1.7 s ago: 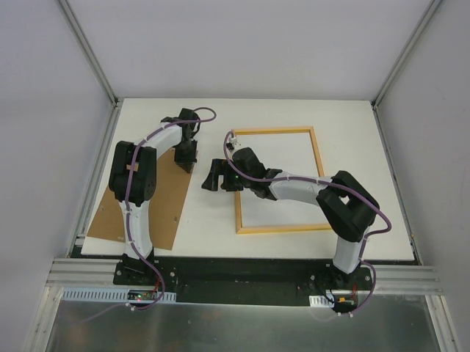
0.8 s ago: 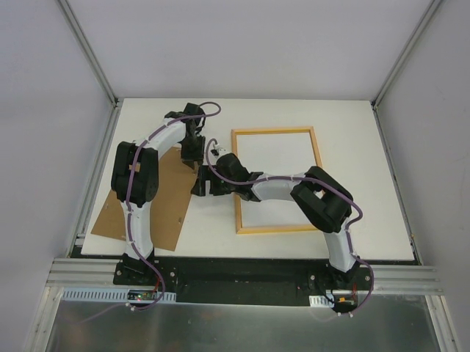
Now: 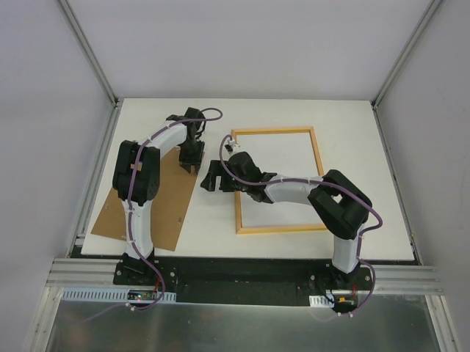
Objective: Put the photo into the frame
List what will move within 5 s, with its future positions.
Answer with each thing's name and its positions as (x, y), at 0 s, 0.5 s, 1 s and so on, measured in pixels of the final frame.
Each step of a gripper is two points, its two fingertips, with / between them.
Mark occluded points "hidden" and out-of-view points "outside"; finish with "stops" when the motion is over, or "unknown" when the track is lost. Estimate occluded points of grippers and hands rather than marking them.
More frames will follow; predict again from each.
brown backing board: (151, 191) (152, 191) (155, 191) (159, 190) (162, 191) stops
robot's left gripper: (191, 172)/(197, 172) (194, 171)/(198, 171) (199, 172)/(200, 172) (203, 169)/(204, 169) (206, 167)/(207, 167) (205, 168)/(211, 169) (204, 172)/(210, 172) (206, 173)/(211, 174) (206, 174)/(211, 175) stops
robot's right gripper: (202, 184)/(220, 184) (202, 185)/(221, 185) (202, 185)/(221, 185) (199, 186)/(217, 186) (192, 182)/(209, 183) (201, 183)/(219, 183) (205, 180)/(223, 181) (205, 180)/(224, 181) (206, 179)/(224, 180) (207, 178)/(225, 179) (217, 175)/(235, 176)

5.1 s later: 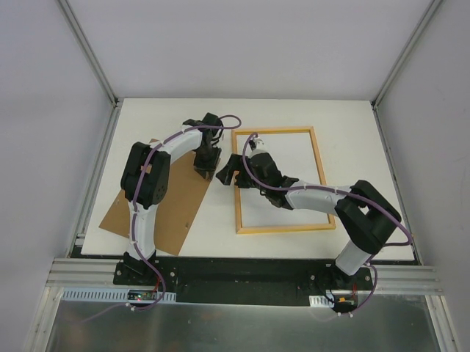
brown backing board: (163, 192) (163, 192) (163, 192) (164, 192) (168, 190) (169, 187) (170, 184) (192, 170) (279, 159) (303, 147) (313, 136)
robot's left gripper: (206, 177)/(212, 178) (207, 177)/(211, 179) (208, 178)/(211, 178) (209, 177)/(210, 177) (214, 173)/(215, 173) (215, 171)/(216, 171) (212, 159)/(218, 160) (197, 108)/(218, 108) (178, 121)/(192, 117) (210, 155)/(221, 153) (229, 172)/(239, 171)
robot's right gripper: (217, 174)/(235, 176) (218, 175)/(236, 177) (218, 175)/(236, 177) (214, 180)/(232, 181) (202, 186)/(219, 187) (197, 184)/(214, 185) (202, 176)/(203, 176) (218, 159)/(218, 159) (303, 150)/(303, 150) (338, 138)/(338, 138) (349, 116)/(349, 116)

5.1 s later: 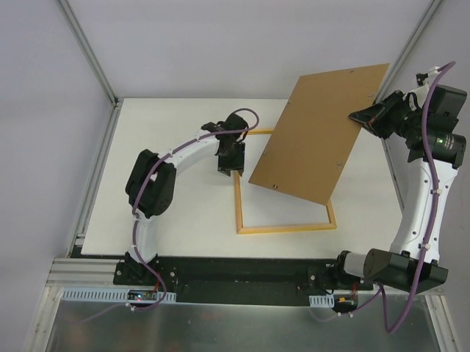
brown backing board: (314, 133) (312, 134) (311, 136) (292, 156) (269, 172) (260, 172) (253, 175) (251, 175) (249, 177) (246, 180) (244, 182)
wooden picture frame with white insert: (279, 179) (279, 179) (279, 179) (259, 185) (248, 188) (248, 188) (248, 188) (248, 188) (248, 188) (247, 189) (244, 190)
robot's left gripper: (231, 174)/(241, 174) (234, 183)/(242, 183) (233, 186)/(238, 186) (208, 185)/(212, 186) (204, 183)/(210, 183) (199, 172)/(204, 172) (198, 180)/(201, 180) (199, 181)/(201, 181) stops
robot's right gripper: (351, 116)/(351, 116) (352, 115)/(352, 115) (348, 119)/(348, 119) (328, 136)/(328, 136) (298, 152)/(298, 152) (289, 154)/(289, 154) (284, 157)/(284, 157) (280, 158)/(280, 158) (279, 160)/(279, 160) (278, 164)/(278, 164) (274, 166)/(274, 166)

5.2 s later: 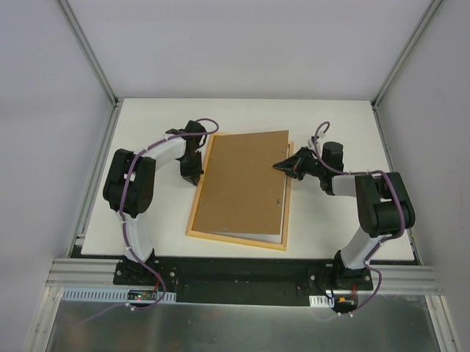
robot's left gripper: (196, 184)/(198, 184) (197, 184)/(199, 184) (197, 184)/(199, 184) (194, 185)/(197, 184) (191, 201)/(198, 199) (194, 201)/(200, 200) (195, 200)/(200, 199) (195, 200)/(200, 199) (194, 200)/(199, 199) (193, 199)/(202, 197) (196, 197)/(207, 195)
robot's right gripper: (273, 166)/(273, 166) (273, 164)/(281, 173) (283, 172)/(296, 179) (283, 187)/(298, 192) (277, 206)/(293, 208) (277, 207)/(292, 208) (277, 209)/(291, 209) (279, 212)/(290, 212) (285, 211)/(288, 211) stops

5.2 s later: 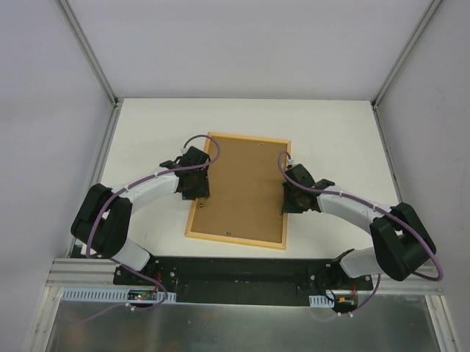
robot's left gripper: (194, 197)/(205, 196) (187, 201)/(200, 200) (187, 203)/(201, 203) (191, 204)/(198, 204) (191, 203)/(197, 203) (191, 202)/(196, 202) (192, 202)/(197, 202) (192, 202)/(197, 202) (192, 202)/(197, 202) (193, 198)/(198, 198) (194, 192)/(199, 192)

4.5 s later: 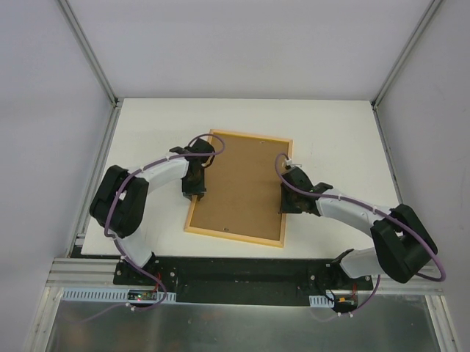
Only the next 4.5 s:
robot's left gripper: (193, 198)/(198, 198) (194, 191)/(199, 191) (186, 187)/(194, 185) (192, 146)/(204, 146) (191, 154)/(203, 155) (191, 154)/(202, 155) (190, 155)/(201, 156) (189, 162)/(196, 162) (190, 171)/(193, 171) (189, 177)/(194, 176)
robot's right gripper: (282, 210)/(286, 210) (281, 209)/(284, 209) (277, 208)/(284, 210) (280, 196)/(295, 199) (281, 172)/(296, 175) (283, 164)/(298, 167) (286, 162)/(293, 164) (287, 162)/(292, 163) (287, 162)/(292, 163) (285, 165)/(289, 165)

